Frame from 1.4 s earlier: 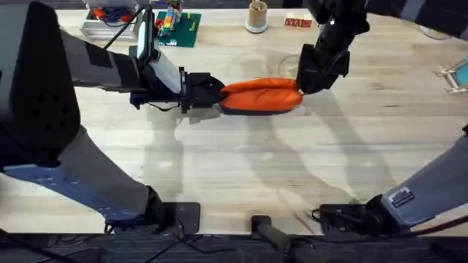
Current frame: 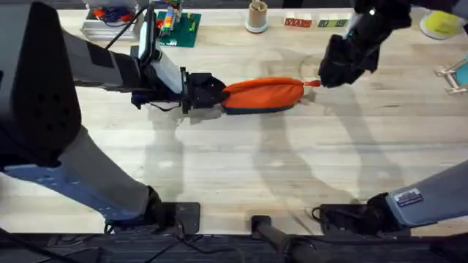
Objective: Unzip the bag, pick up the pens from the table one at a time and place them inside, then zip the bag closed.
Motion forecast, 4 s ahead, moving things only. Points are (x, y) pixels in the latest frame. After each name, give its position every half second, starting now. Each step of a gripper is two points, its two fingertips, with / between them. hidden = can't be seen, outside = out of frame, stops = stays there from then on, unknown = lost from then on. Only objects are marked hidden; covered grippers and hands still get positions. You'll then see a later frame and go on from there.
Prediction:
robot's left gripper: (223, 91)/(223, 91) (223, 91)/(223, 91) (223, 91)/(223, 91) (223, 91)/(223, 91) (223, 91)/(223, 91) (219, 77)/(224, 104) (218, 79)/(223, 105) (206, 64)/(216, 94) (179, 53)/(206, 69)
robot's right gripper: (325, 82)/(325, 82) (340, 84)/(340, 84) (342, 70)/(342, 70) (311, 56)/(335, 62) (311, 55)/(343, 57) (312, 61)/(343, 61) (312, 61)/(343, 61) (312, 61)/(343, 61) (315, 81)/(346, 79)

